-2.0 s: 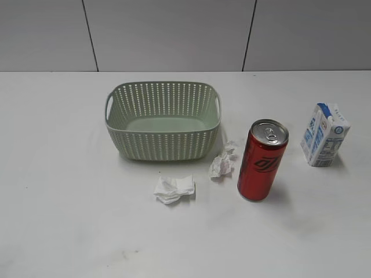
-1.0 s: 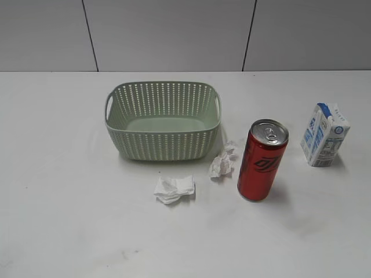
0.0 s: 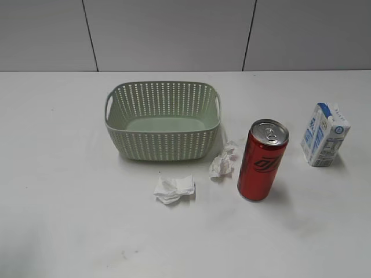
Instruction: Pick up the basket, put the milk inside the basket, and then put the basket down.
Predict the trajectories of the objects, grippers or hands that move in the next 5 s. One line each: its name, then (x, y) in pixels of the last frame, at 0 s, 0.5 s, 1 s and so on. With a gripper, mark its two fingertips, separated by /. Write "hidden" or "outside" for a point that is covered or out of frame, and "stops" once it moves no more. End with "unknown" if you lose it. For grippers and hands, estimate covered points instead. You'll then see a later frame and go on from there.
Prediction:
green plastic basket: (163, 120) (163, 120) (163, 120) (163, 120) (163, 120) (163, 120) (171, 121) (157, 105) (133, 137) (146, 177) (147, 173)
robot's left gripper: outside outside (53, 71)/(87, 71) (90, 107)/(119, 108) (99, 124)/(127, 123) (115, 123)/(123, 123) (125, 126)/(125, 126) (102, 97)/(103, 97) (73, 146)/(73, 146) (85, 179)/(86, 179) (88, 176)/(89, 176)

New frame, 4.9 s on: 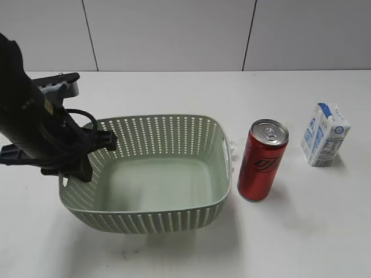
green plastic basket: (147, 173) (147, 174) (143, 175) (142, 176) (141, 176) (142, 175) (143, 175) (142, 176) (142, 178) stops
robot's right gripper: outside outside (353, 110)/outside (347, 117)/(348, 117) outside outside outside outside outside outside outside

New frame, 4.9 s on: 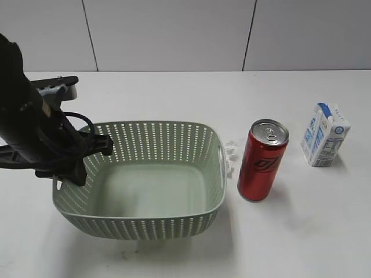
green plastic basket: (141, 180) (140, 182) (139, 184) (138, 185) (138, 185) (138, 185) (139, 189) (144, 203) (145, 207) (144, 210) (143, 212)
blue and white milk carton: (325, 135) (325, 135) (325, 135) (325, 135) (326, 135) (338, 130) (363, 141) (361, 156) (275, 139) (195, 171) (173, 193)
robot's left gripper: (82, 179)/(82, 179) (82, 179)/(82, 179) (80, 182)/(80, 182) (80, 183)/(80, 183) (79, 183)/(80, 183) (79, 183)/(79, 183) (80, 184)/(80, 184) (86, 207)/(87, 207) (86, 206)/(87, 206) (86, 206)/(86, 206) (83, 210)/(83, 210)
robot's right gripper: outside outside (333, 107)/(368, 103) (310, 130)/(340, 126) (312, 131)/(331, 129) (321, 127)/(338, 126) (367, 121)/outside outside (263, 123)/(283, 114) (163, 168)/(181, 156) (156, 191)/(172, 179)

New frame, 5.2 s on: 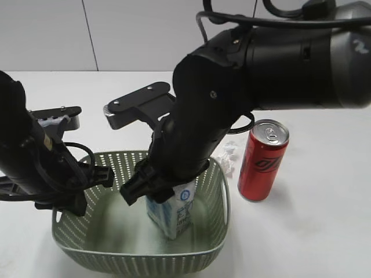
green plastic basket: (143, 213) (138, 220) (141, 217) (140, 216) (139, 216) (139, 216) (138, 209) (137, 199) (141, 158) (148, 99) (157, 116)
blue and white milk carton: (172, 197) (166, 204) (167, 200) (166, 199) (166, 200) (166, 200) (165, 193) (164, 183) (164, 143) (166, 86) (174, 105)
robot's left gripper: (83, 210)/(83, 210) (79, 215)/(79, 215) (81, 213)/(81, 213) (79, 214)/(79, 214) (78, 214)/(79, 214) (78, 214)/(79, 214) (78, 214)/(79, 214) (78, 212)/(78, 212) (67, 138)/(67, 138) (96, 96)/(96, 96) (114, 122)/(115, 122)
robot's right gripper: (152, 195)/(174, 179) (147, 177)/(183, 151) (245, 81)/(283, 67) (354, 75)/outside outside outside outside outside stops

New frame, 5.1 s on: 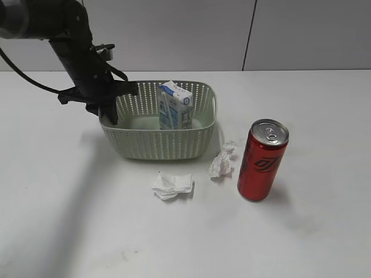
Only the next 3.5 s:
robot's left gripper: (116, 121)/(116, 121) (102, 111)/(133, 108) (22, 77)/(60, 76) outside outside outside outside outside

